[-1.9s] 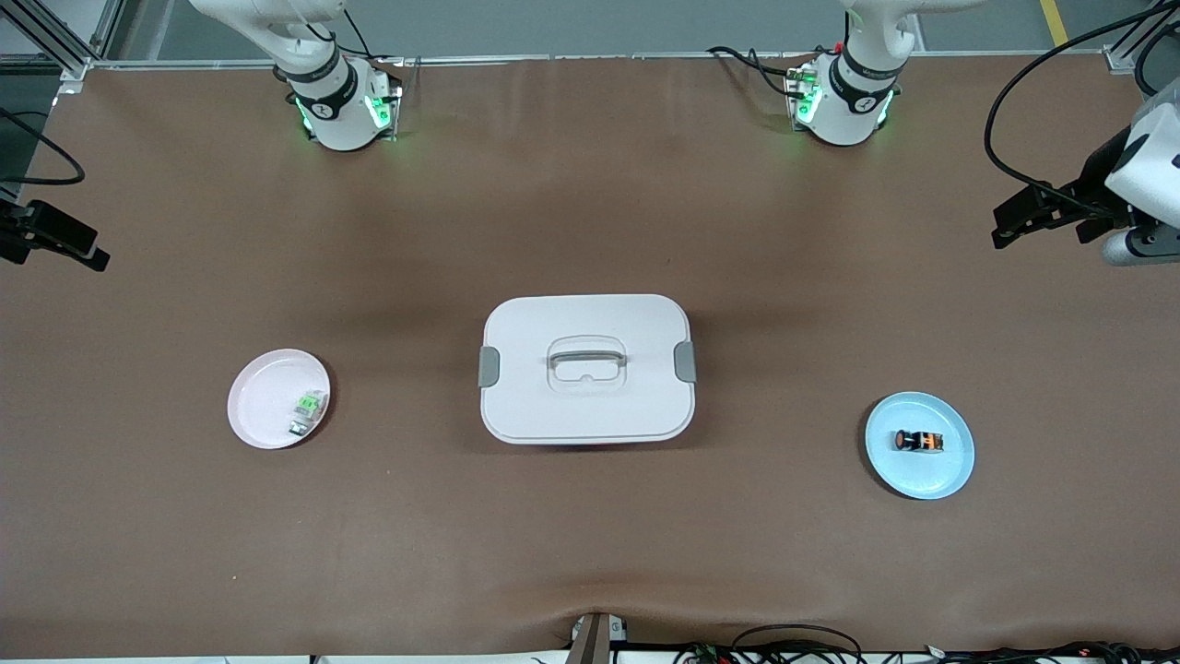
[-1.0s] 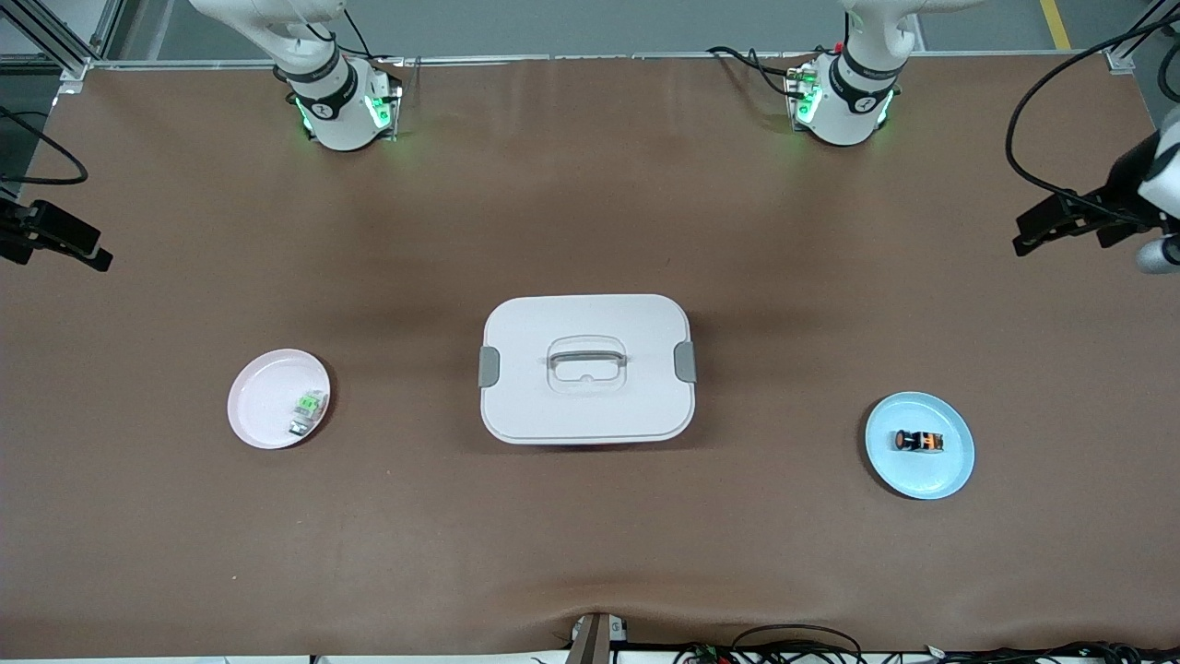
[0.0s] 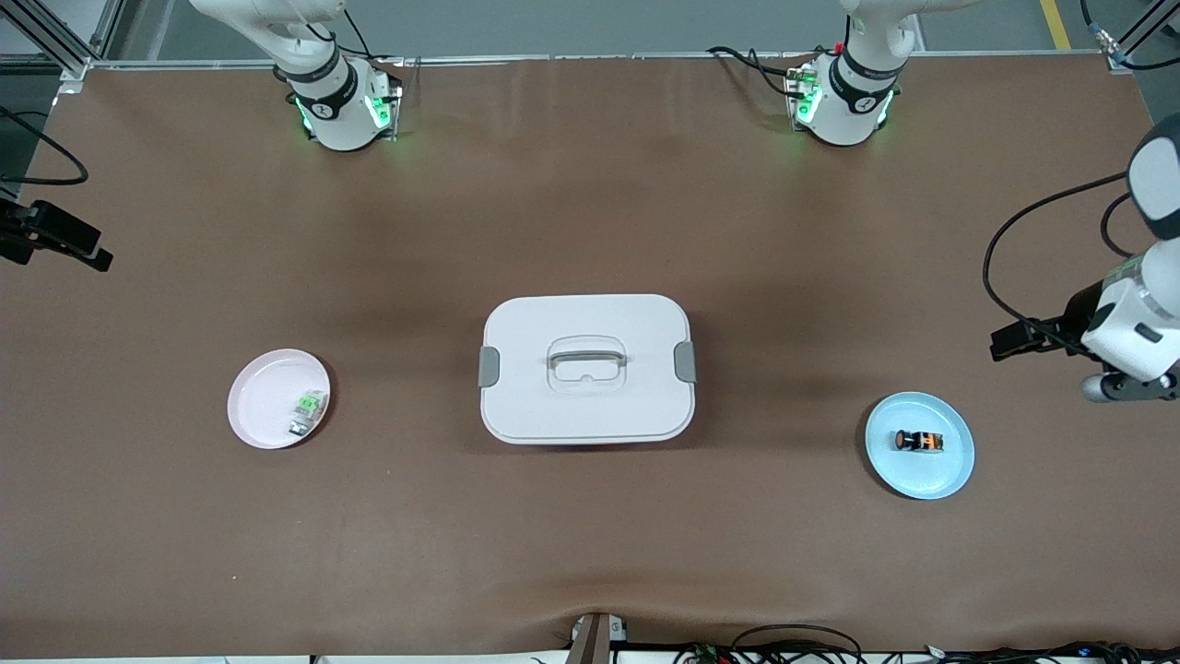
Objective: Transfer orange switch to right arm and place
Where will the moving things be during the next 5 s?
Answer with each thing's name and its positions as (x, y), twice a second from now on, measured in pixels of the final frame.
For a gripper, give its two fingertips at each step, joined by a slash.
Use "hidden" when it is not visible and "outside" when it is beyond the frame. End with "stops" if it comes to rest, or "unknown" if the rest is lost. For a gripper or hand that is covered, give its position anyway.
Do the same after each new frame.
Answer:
robot's left gripper: (997, 355)/(1065, 349) (975, 384)/(1036, 382) (942, 410)/(998, 408) (914, 419)/(967, 420) (910, 426)/(963, 430) (901, 438)/(951, 441) (898, 440)/(946, 443) (900, 441)/(938, 444) (908, 443)/(947, 446) (907, 423)/(947, 425) (860, 398)/(898, 392)
robot's right gripper: (31, 257)/(105, 264) (32, 257)/(106, 264) (31, 257)/(105, 264) (27, 257)/(101, 264) (26, 257)/(100, 264) (26, 257)/(100, 264) (24, 259)/(98, 266) (20, 260)/(95, 268) (15, 262)/(93, 270) (13, 263)/(92, 270) (3, 260)/(84, 267)

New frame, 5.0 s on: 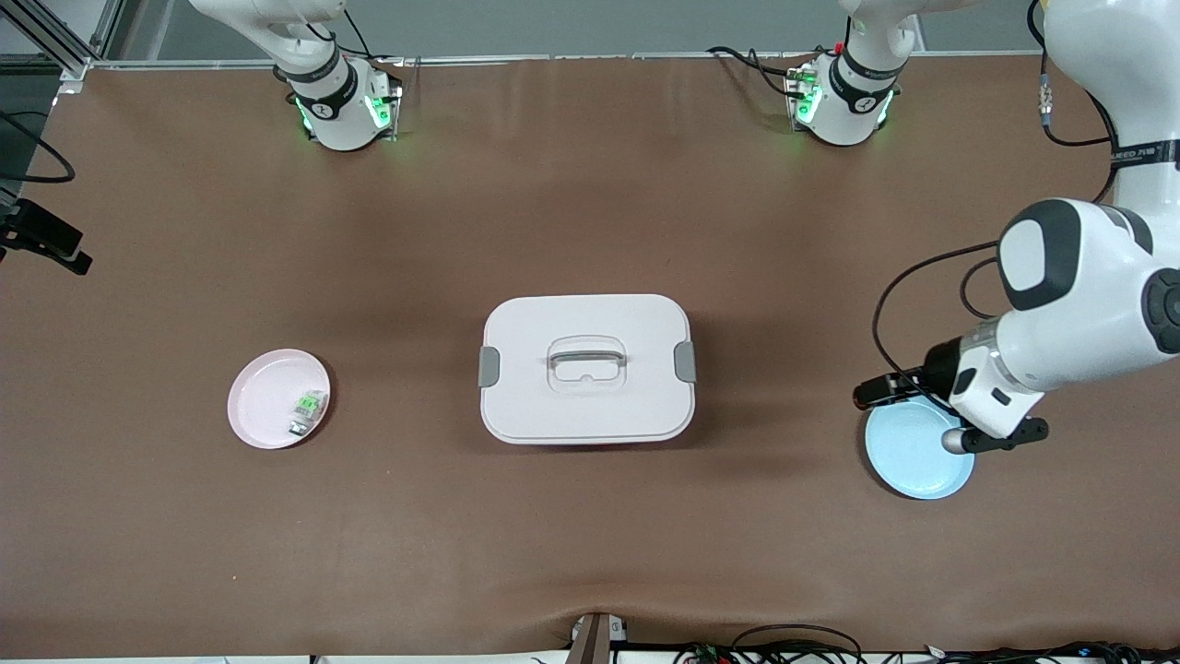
orange and black switch: hidden hidden (691, 304) (649, 293) (606, 282) (563, 271) (563, 272) (565, 277) (568, 282) stops
robot's left gripper: (858, 398)/(895, 391) (756, 364)/(790, 343) (668, 332)/(697, 299) (600, 316)/(623, 278) (567, 305)/(589, 266) (544, 299)/(568, 262) (544, 300)/(567, 263) (546, 304)/(569, 266) (551, 310)/(574, 273) (555, 315)/(577, 277) (558, 318)/(580, 280)
robot's right gripper: (3, 259)/(83, 267) outside/(62, 265) (19, 243)/(93, 248) (140, 224)/(183, 232) (258, 207)/(282, 211) (404, 183)/(433, 185) (463, 193)/(493, 194) (497, 224)/(529, 225) (502, 244)/(539, 243) (520, 264)/(563, 264) (538, 299)/(580, 305)

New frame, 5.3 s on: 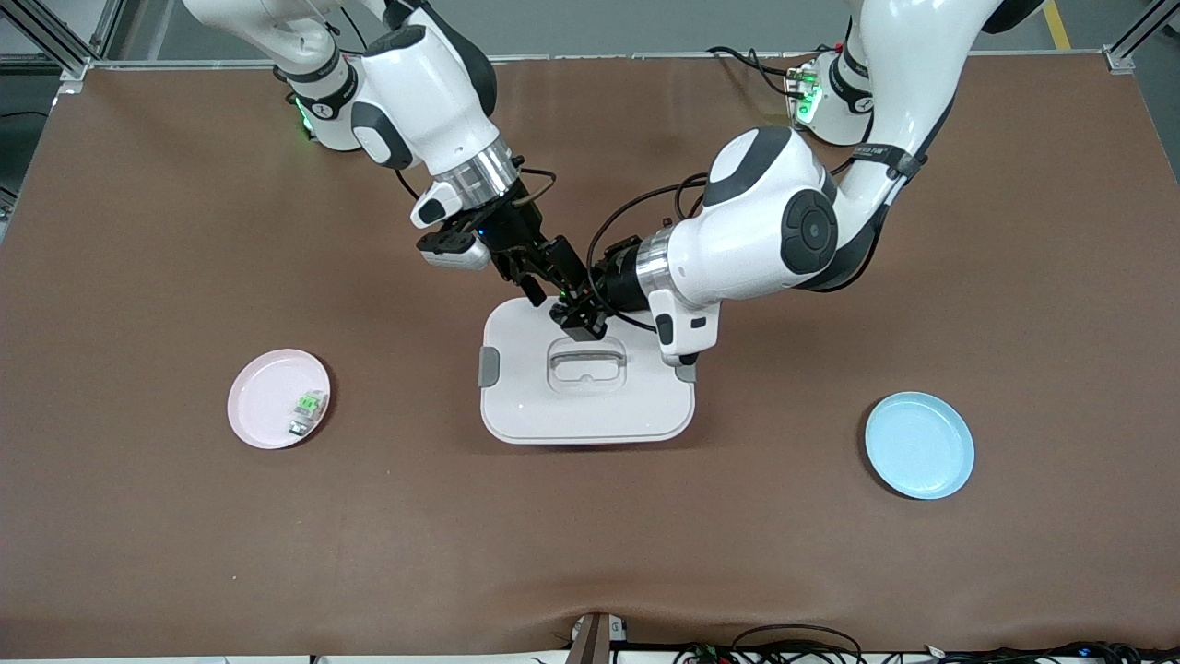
orange and black switch: (573, 291) (572, 292) (570, 293) (569, 294) (567, 297) (566, 302) (560, 314) (541, 329) (505, 347) (451, 361) (391, 374)
robot's left gripper: (558, 318)/(580, 280) (556, 317)/(578, 279) (555, 316)/(578, 278) (555, 316)/(578, 278) (555, 316)/(578, 277) (556, 325)/(586, 274) (615, 363)/(640, 308) (686, 375)/(721, 327) (815, 395)/(861, 353) (910, 397)/(969, 363) (986, 374)/(1057, 350)
robot's right gripper: (543, 305)/(583, 312) (553, 298)/(593, 307) (555, 296)/(595, 305) (572, 302)/(591, 305) (573, 301)/(592, 305) (577, 298)/(596, 302) (573, 304)/(594, 306) (542, 328)/(565, 328) (497, 344)/(522, 341) (438, 358)/(463, 351) (373, 374)/(394, 361)

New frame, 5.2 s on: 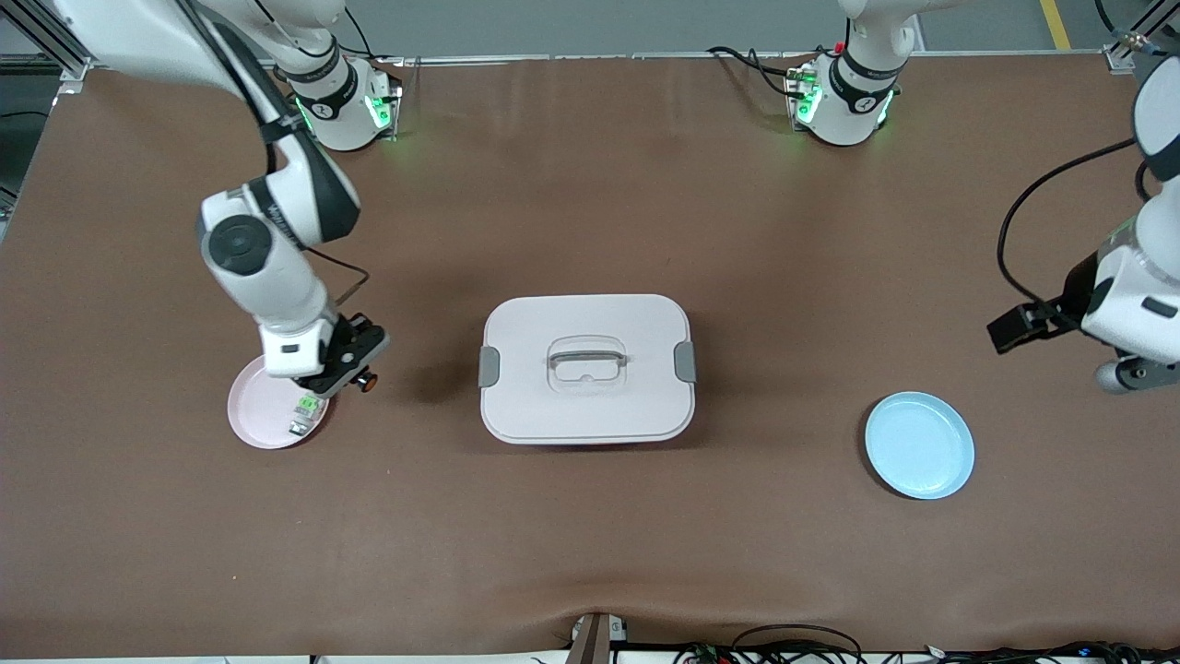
orange and black switch: (363, 380) (305, 383) (256, 386) (264, 393) stops
robot's left gripper: (1001, 344)/(1080, 327) (1028, 270)/(1107, 263) (1017, 241)/(1096, 235) (1016, 243)/(1095, 238) (999, 242)/(1077, 241) (986, 238)/(1065, 242) (992, 229)/(1071, 234) (994, 222)/(1074, 226) stops
robot's right gripper: (340, 383)/(359, 366) (249, 389)/(262, 368) (245, 401)/(254, 380) (253, 408)/(261, 388) (252, 409)/(260, 389) (253, 409)/(261, 389) (256, 413)/(266, 389) (248, 422)/(266, 378) (246, 421)/(268, 377) (218, 411)/(249, 368) (179, 400)/(223, 362)

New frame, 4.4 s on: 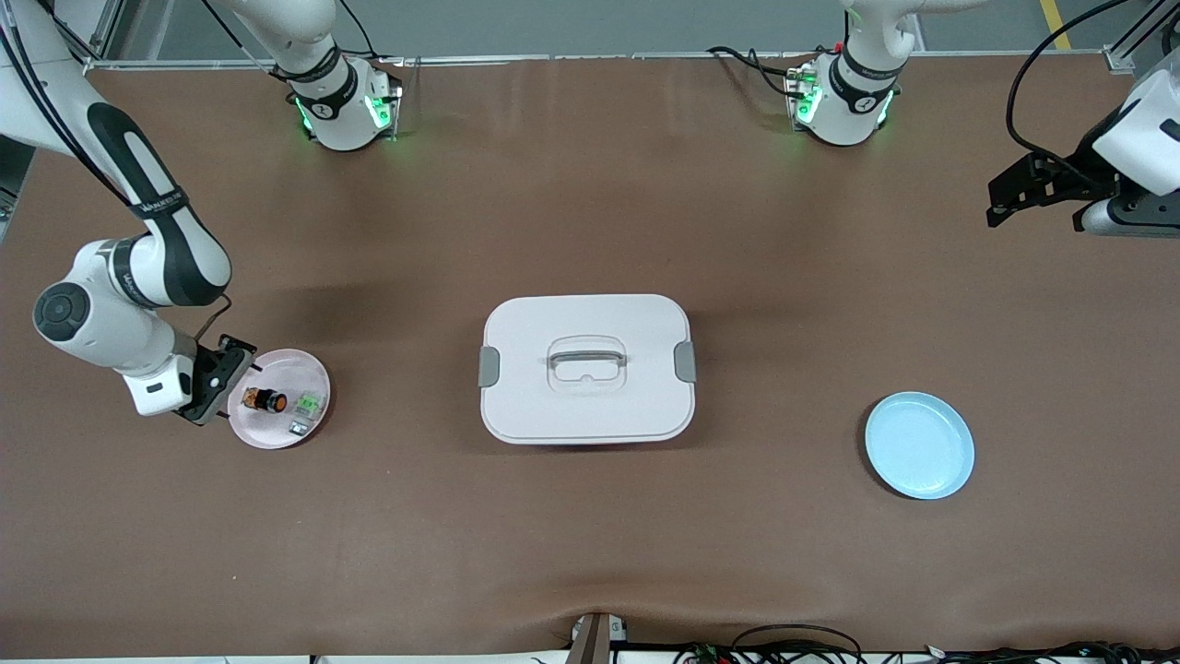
robot's right gripper: (225, 413)/(255, 370) (192, 404)/(231, 364) (155, 373)/(213, 350) (104, 360)/(175, 357) (42, 358)/(116, 357) (32, 348)/(105, 348) outside/(65, 287) outside/(69, 269) (13, 266)/(97, 267) (21, 252)/(101, 254) (35, 238)/(112, 241)

